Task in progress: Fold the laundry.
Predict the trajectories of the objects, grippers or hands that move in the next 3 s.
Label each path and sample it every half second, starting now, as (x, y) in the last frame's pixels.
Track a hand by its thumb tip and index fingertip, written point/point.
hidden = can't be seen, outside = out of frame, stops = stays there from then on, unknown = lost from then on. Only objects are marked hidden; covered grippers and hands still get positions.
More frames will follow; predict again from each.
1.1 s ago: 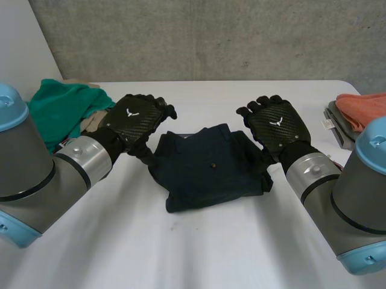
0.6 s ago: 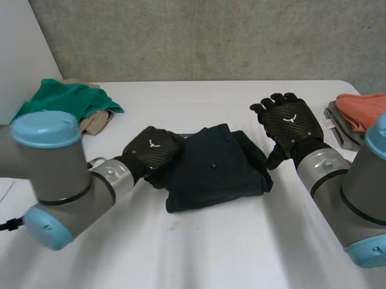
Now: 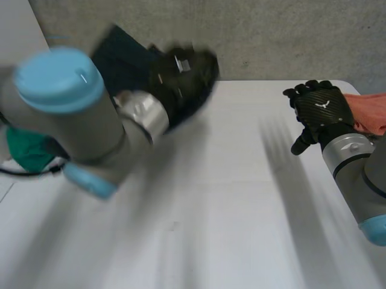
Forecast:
dark navy shorts: (133, 92) (172, 176) (171, 176) (175, 140) (185, 94) (191, 111) (198, 128)
left robot hand: (199, 96)/(213, 75) (151, 175)/(185, 110) (156, 167)/(179, 134) (127, 102)/(138, 89) (77, 51)/(88, 35) (100, 103)/(109, 88) (123, 156)/(131, 141)
right robot hand: (295, 152)/(285, 93) (267, 178)/(244, 125) (250, 227)/(231, 186) (267, 158)/(257, 138) (297, 85)/(287, 65) (277, 118)/(267, 101) (257, 152)/(248, 137)

